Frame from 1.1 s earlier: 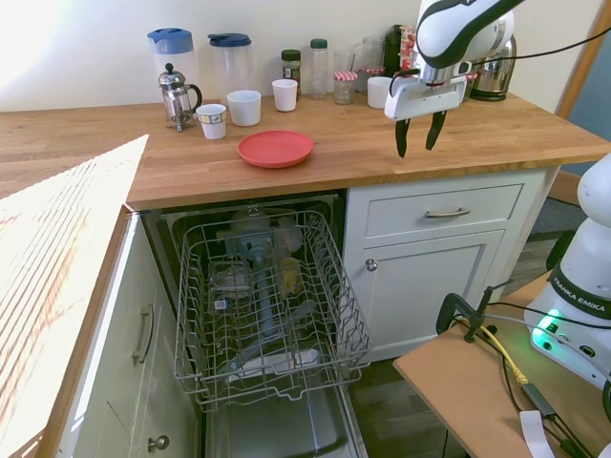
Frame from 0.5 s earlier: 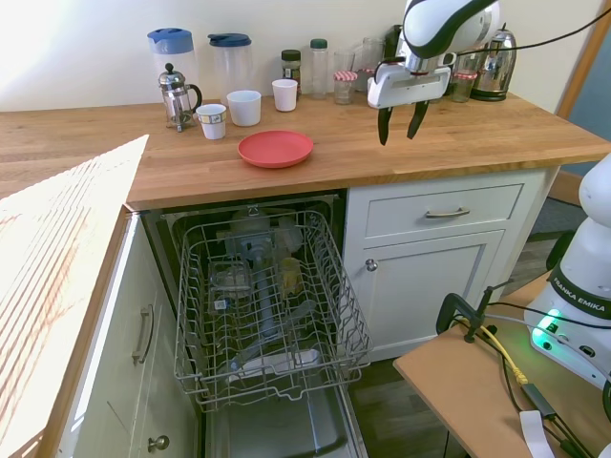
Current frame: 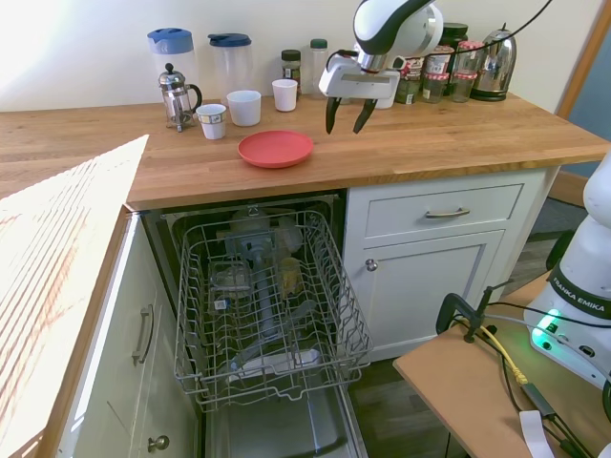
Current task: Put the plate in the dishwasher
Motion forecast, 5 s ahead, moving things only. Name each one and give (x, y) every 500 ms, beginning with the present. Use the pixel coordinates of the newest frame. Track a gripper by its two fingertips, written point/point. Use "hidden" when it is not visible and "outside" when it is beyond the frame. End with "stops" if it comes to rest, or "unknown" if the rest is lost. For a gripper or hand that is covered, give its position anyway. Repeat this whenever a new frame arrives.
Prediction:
red plate: (276, 149) (276, 149) (273, 149) (267, 151) (261, 152) (266, 154) (249, 155) (237, 174) (244, 250) hidden hidden
gripper: (353, 131)/(327, 131) (320, 140)/(295, 139) (311, 149)/(285, 147) (307, 151)/(288, 150) (298, 152)/(291, 152) (301, 141)/(300, 141) (280, 92)/(280, 92) (247, 130)/(247, 130) (239, 216)/(239, 216) (214, 259)/(214, 259) (227, 280)/(227, 280)

